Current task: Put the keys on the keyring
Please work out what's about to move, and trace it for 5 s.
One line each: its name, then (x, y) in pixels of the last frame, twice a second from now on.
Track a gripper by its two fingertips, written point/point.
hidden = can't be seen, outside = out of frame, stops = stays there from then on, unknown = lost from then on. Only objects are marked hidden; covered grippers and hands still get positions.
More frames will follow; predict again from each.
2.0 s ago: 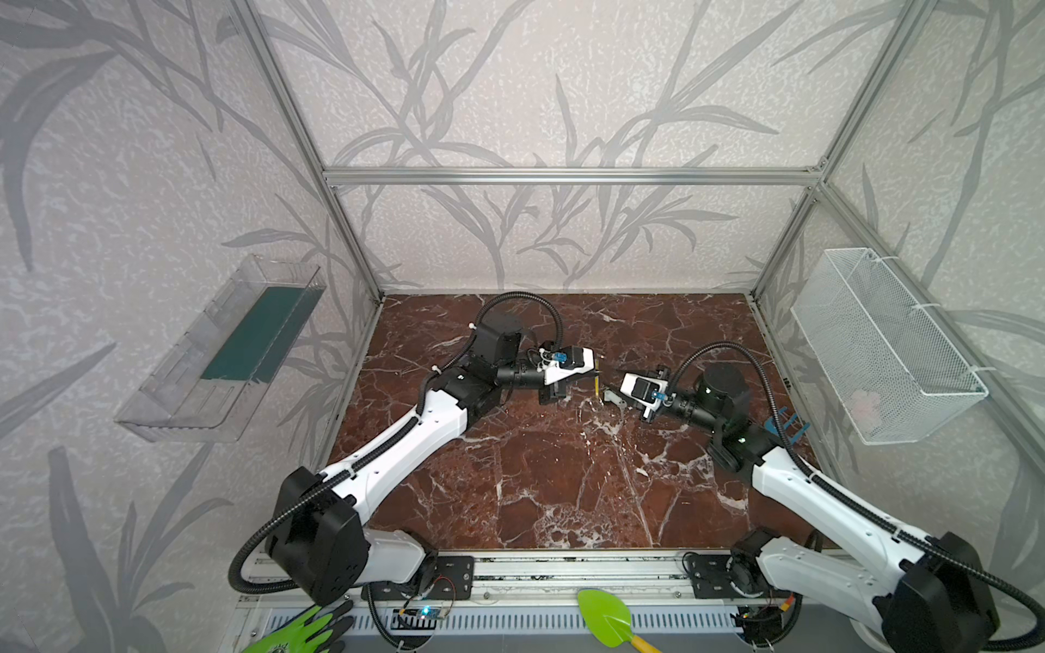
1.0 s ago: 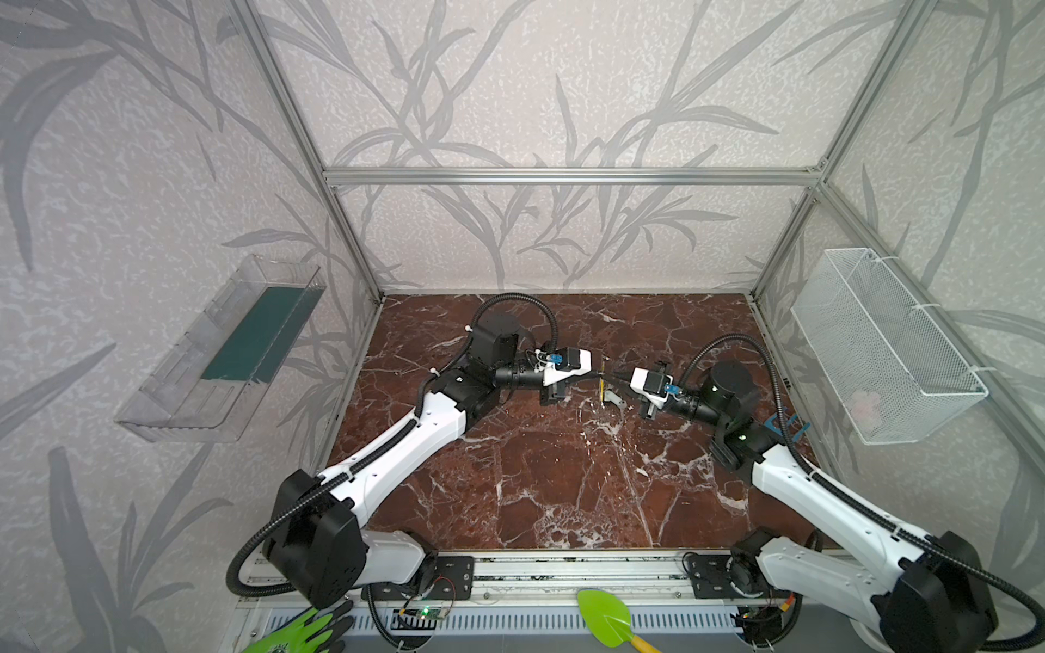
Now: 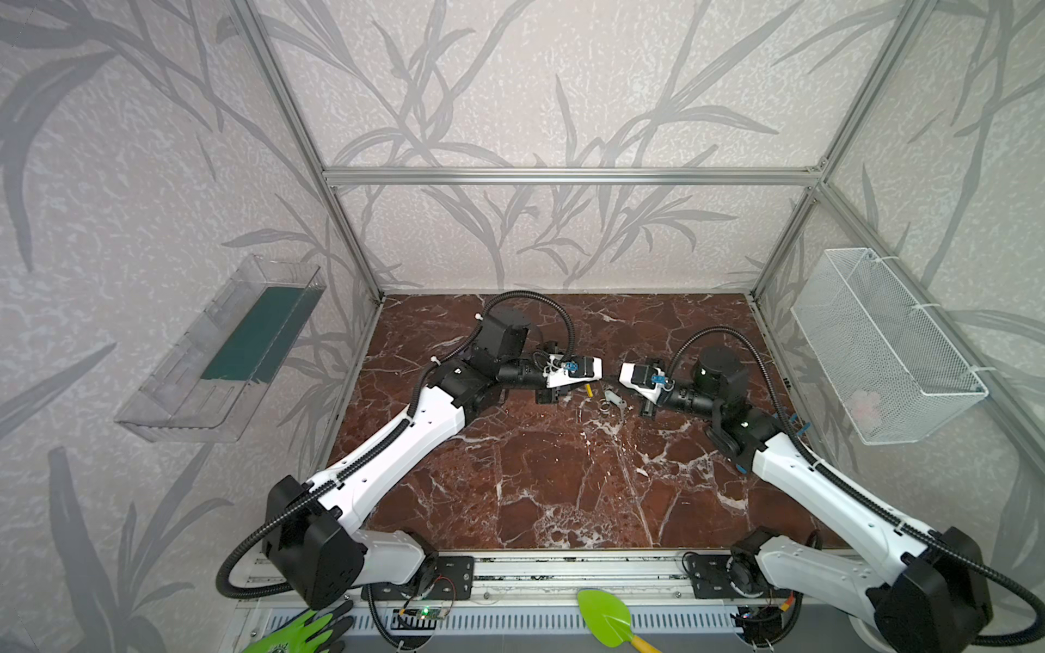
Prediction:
left gripper: (599, 375)/(599, 380) (606, 379)/(606, 384) (606, 382)/(606, 387) (601, 393)/(601, 398) (600, 391)/(600, 396) (599, 391)/(599, 396) (599, 396)/(599, 401) (599, 399)/(599, 404) stops
right gripper: (603, 379)/(603, 384) (606, 380)/(606, 385) (607, 382)/(607, 387) (607, 389)/(607, 394) (605, 391)/(605, 397) (604, 392)/(604, 400) (604, 393)/(604, 401) (604, 393)/(604, 403) stops

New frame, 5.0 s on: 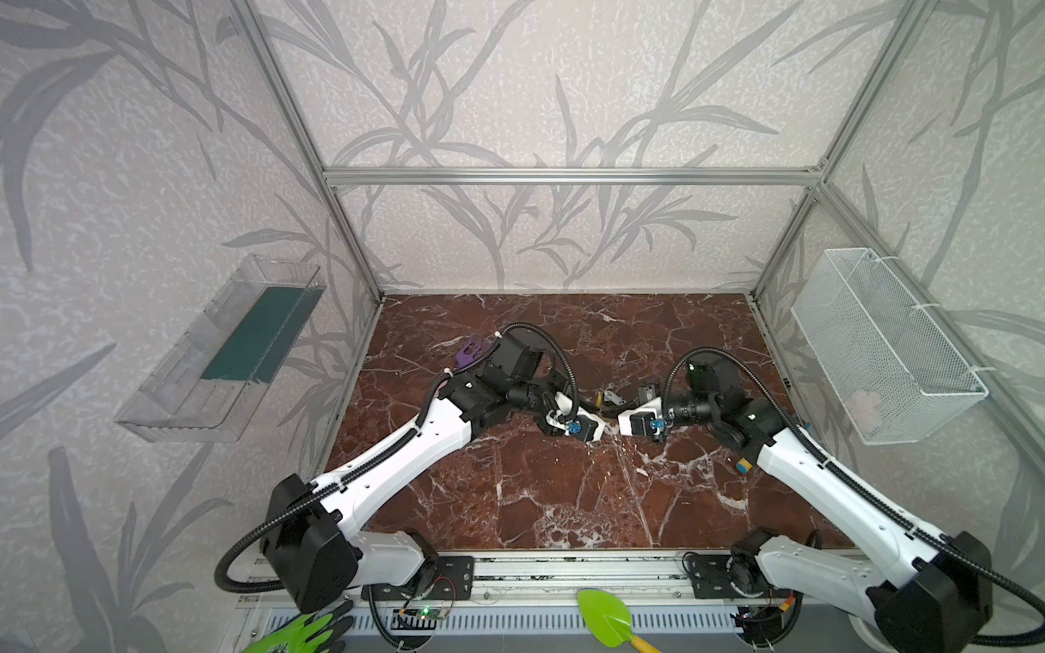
metal keyring with yellow sleeve: (603, 402) (606, 407) (605, 408) (604, 411) (601, 418) (600, 423) (598, 428) (602, 420) (600, 417) (598, 417) (601, 408)
right gripper: (603, 397)/(603, 410) (606, 410)/(606, 417) (606, 413)/(607, 420) (606, 414)/(607, 420) (604, 417)/(606, 422) (603, 420)/(605, 425) (603, 421)/(604, 426) (603, 416)/(603, 421) (600, 406)/(600, 412) stops

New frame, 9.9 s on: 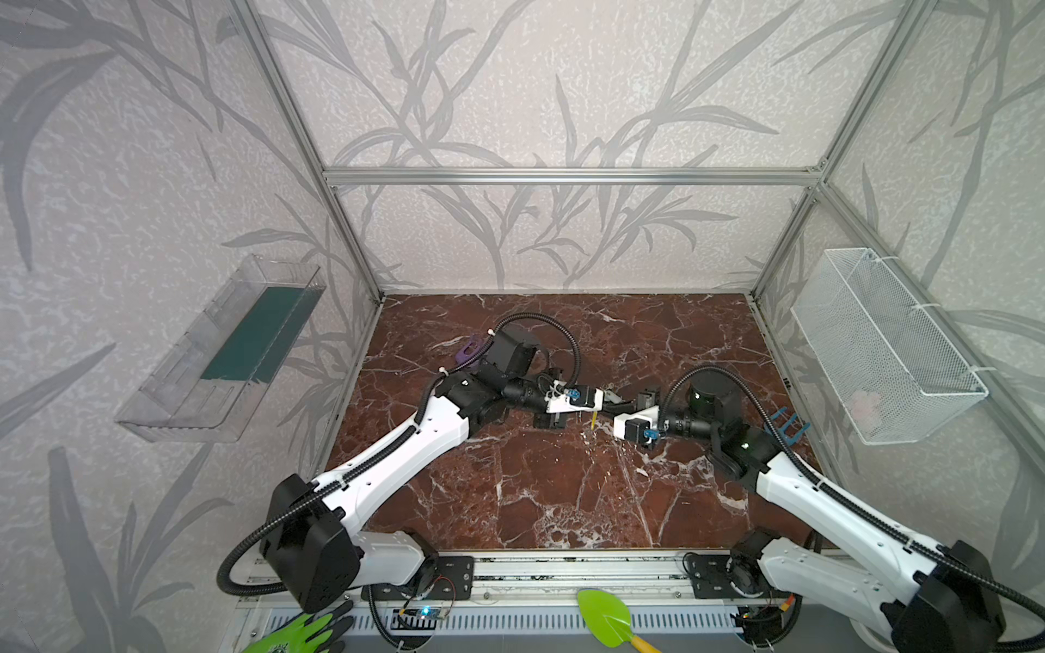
metal keyring with yellow sleeve: (596, 415) (593, 416) (596, 415) (598, 415) (598, 415) (598, 413) (591, 405) (583, 397) (577, 392) stops
left gripper: (598, 403)/(598, 408) (598, 401)/(598, 406) (599, 400)/(599, 405) (601, 400)/(601, 405) (601, 400)/(601, 405) (602, 401)/(602, 406) (592, 399)/(592, 404) (582, 396)/(582, 401) (574, 392)/(574, 397) stops
right gripper: (599, 406)/(599, 411) (598, 408)/(598, 413) (599, 408)/(599, 413) (599, 410)/(599, 415) (599, 408)/(599, 413) (599, 408)/(599, 413) (607, 406)/(610, 410) (616, 404)/(622, 408) (617, 400)/(623, 404) (609, 394)/(616, 400) (595, 391)/(598, 397)

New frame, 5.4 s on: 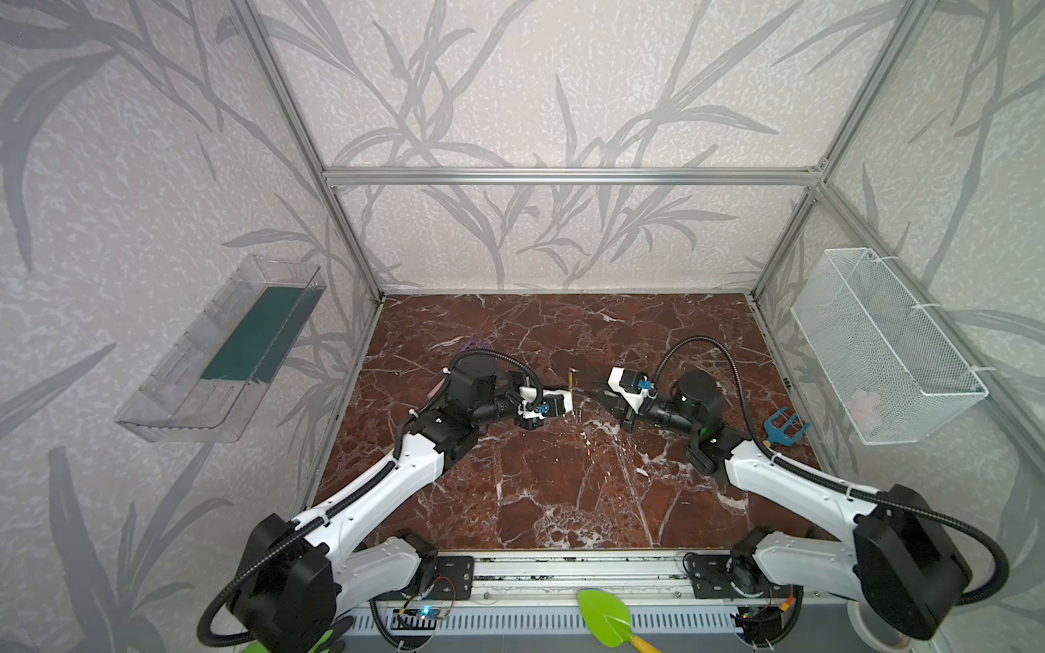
left gripper: (572, 385)/(572, 392) (570, 388)/(570, 394) (572, 389)/(572, 396) (573, 392)/(573, 399) (570, 393)/(570, 400) (565, 392)/(565, 400) (563, 392)/(563, 402) (561, 398)/(562, 409) stops

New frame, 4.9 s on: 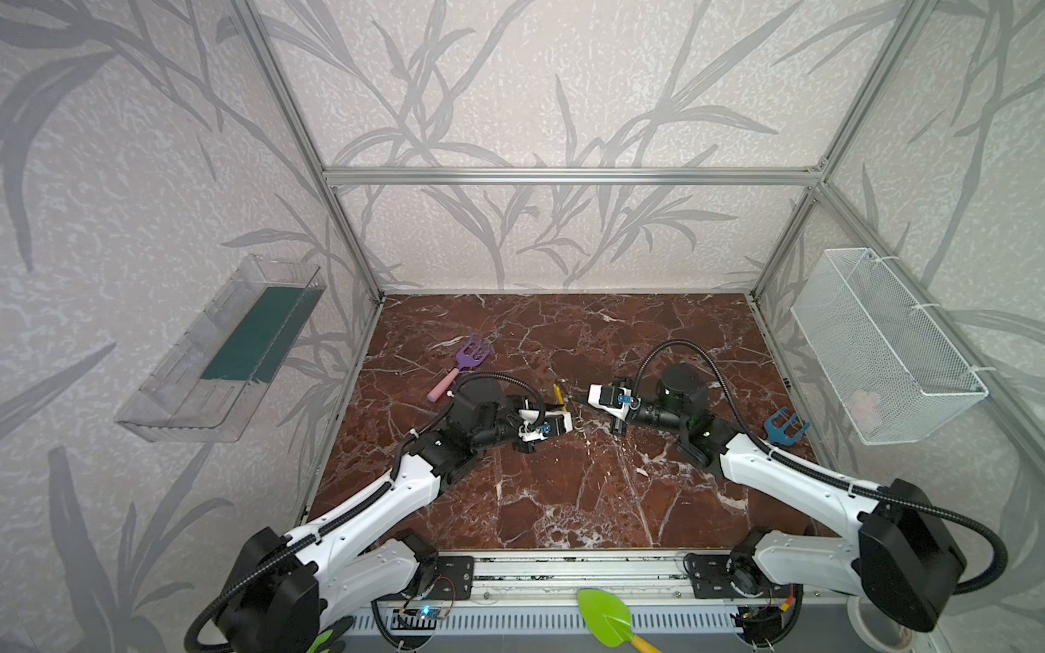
metal keyring with yellow sleeve: (563, 398) (570, 387) (577, 376) (584, 366) (586, 362) (585, 359) stops
left gripper: (565, 405)/(565, 411) (566, 393)/(565, 407) (567, 380)/(565, 402) (568, 369)/(565, 397) (566, 366)/(565, 387) (573, 367)/(570, 378) (596, 367)/(593, 380) (602, 371)/(599, 382) stops
right gripper: (578, 395)/(578, 402) (581, 379)/(581, 385) (584, 364)/(584, 369) (588, 350)/(588, 355) (595, 346)/(595, 351) (597, 346)/(597, 351) (595, 347)/(595, 351) stops

